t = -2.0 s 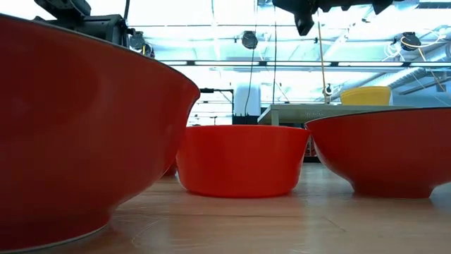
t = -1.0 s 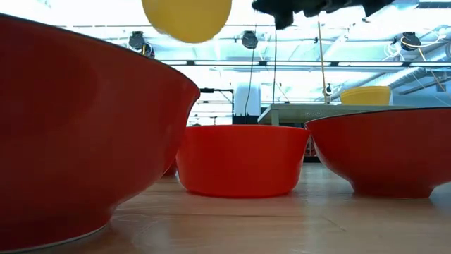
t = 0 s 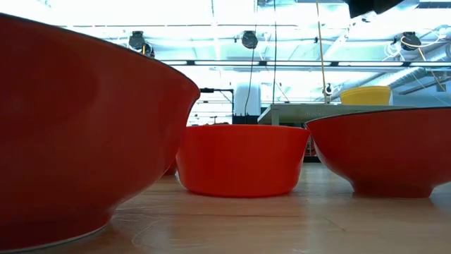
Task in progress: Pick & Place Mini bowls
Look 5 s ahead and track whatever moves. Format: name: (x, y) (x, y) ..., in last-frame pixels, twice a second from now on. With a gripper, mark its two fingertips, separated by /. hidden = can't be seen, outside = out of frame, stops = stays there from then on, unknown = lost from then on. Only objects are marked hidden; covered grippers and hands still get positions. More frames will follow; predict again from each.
yellow plastic bowl: hidden hidden hidden hidden hidden hidden (259, 13) (258, 29) (266, 38) (277, 62) (309, 53)
robot's left gripper: outside outside outside outside outside outside outside (254, 17)/(251, 16) (251, 19)/(254, 15) (230, 22)/(245, 24) (224, 26)/(243, 26)
robot's right gripper: outside outside outside outside outside outside outside (272, 17)/(272, 17) (272, 18)/(272, 18) (281, 53)/(281, 53) (309, 34)/(309, 34)

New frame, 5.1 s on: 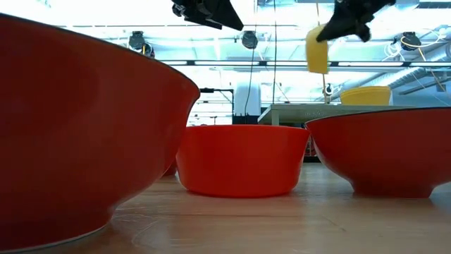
yellow plastic bowl: (317, 49) (347, 60) (377, 70) (367, 74) (362, 83) (364, 90) stops
robot's left gripper: (224, 27)/(243, 26) (224, 28)/(244, 26) (223, 30)/(243, 28) (222, 33)/(241, 31) (222, 33)/(241, 32) (221, 34)/(241, 32) (223, 31)/(243, 28) (222, 33)/(243, 28) (225, 37)/(245, 30) (222, 43)/(240, 38) (217, 50)/(236, 44)
robot's right gripper: (318, 38)/(318, 38) (344, 50)/(344, 50) (371, 69)/(371, 69) (362, 74)/(362, 74) (360, 79)/(361, 78) (363, 78)/(366, 75) (330, 63)/(335, 64) (298, 12)/(298, 22) (434, 77)/(432, 89) outside outside

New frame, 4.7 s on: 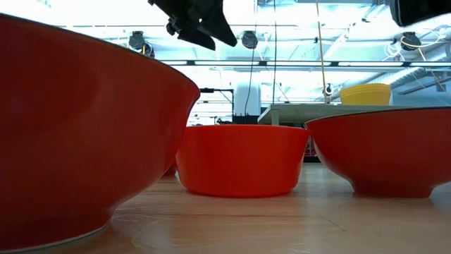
robot's left gripper: (218, 48)/(237, 43) (217, 50)/(236, 44) (224, 51)/(243, 36) (222, 54)/(239, 40) (220, 56)/(238, 43) stops
robot's right gripper: outside outside (415, 12)/(393, 56) outside/(390, 31) outside outside outside outside outside outside outside

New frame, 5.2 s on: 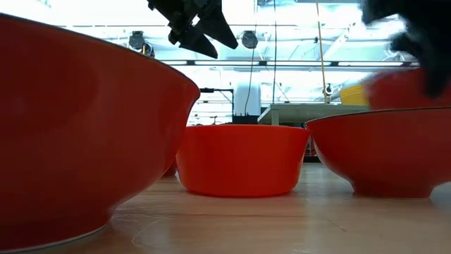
red ceramic bowl: (417, 100) (335, 61) (322, 72) (323, 84) (323, 90) (326, 94) (321, 96) stops
robot's left gripper: (221, 57)/(237, 46) (221, 56)/(238, 46) (219, 60)/(236, 52) (220, 59)/(235, 53) (220, 59)/(236, 53) (224, 59)/(237, 50) (224, 59)/(237, 50) (224, 59)/(237, 50) (224, 59)/(238, 50) (232, 53)/(246, 36) (232, 51)/(237, 20)
robot's right gripper: (427, 95)/(427, 95) (339, 65)/(339, 65) (329, 75)/(329, 75) (328, 86)/(328, 86) (330, 91)/(330, 91) (333, 96)/(333, 95) (328, 98)/(328, 97) (333, 96)/(331, 94) (333, 83)/(330, 80) (308, 50)/(307, 54) outside/(338, 17)

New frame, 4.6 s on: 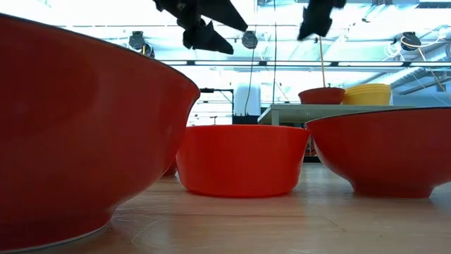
red ceramic bowl: (396, 150) (396, 150) (396, 150) (396, 150) (396, 150) (393, 150) (377, 150) (361, 150) (346, 150) (332, 150) (330, 110)
bright red plastic bowl: (241, 161) (241, 161) (241, 161) (241, 161) (241, 161) (240, 161) (237, 161) (234, 161) stops
robot's left gripper: (235, 51)/(247, 29) (232, 50)/(236, 18) (228, 44)/(232, 2) (147, 42)/(145, 6) (132, 52)/(131, 20) stops
robot's right gripper: (302, 29)/(300, 37) outside/(356, 19) (409, 18)/(385, 46) (401, 42)/(379, 63) outside/(421, 58) (450, 19)/(408, 48) outside/(440, 99) outside/(416, 132) (373, 135)/(352, 133) (352, 148)/(347, 147) (345, 108)/(345, 108)

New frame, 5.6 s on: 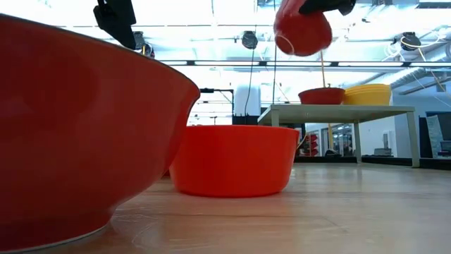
red ceramic bowl: (303, 24) (316, 49) (325, 71) (319, 83) (323, 87) (323, 89) stops
robot's left gripper: (137, 52)/(136, 25) (138, 52)/(135, 25) (142, 53)/(141, 29) (143, 52)/(140, 30) (145, 51)/(143, 28) (145, 51)/(143, 28) (145, 51)/(143, 28) (145, 51)/(143, 28) (145, 51)/(143, 28) (146, 52)/(143, 29) (139, 36)/outside
robot's right gripper: (300, 13)/(300, 13) (306, 51)/(306, 51) (316, 66)/(316, 66) (311, 78)/(311, 78) (315, 81)/(315, 81) (314, 84)/(314, 84) (313, 84)/(314, 84) (310, 82)/(312, 81) (286, 15)/(285, 27) (284, 28)/(277, 42) (283, 24)/(275, 38)

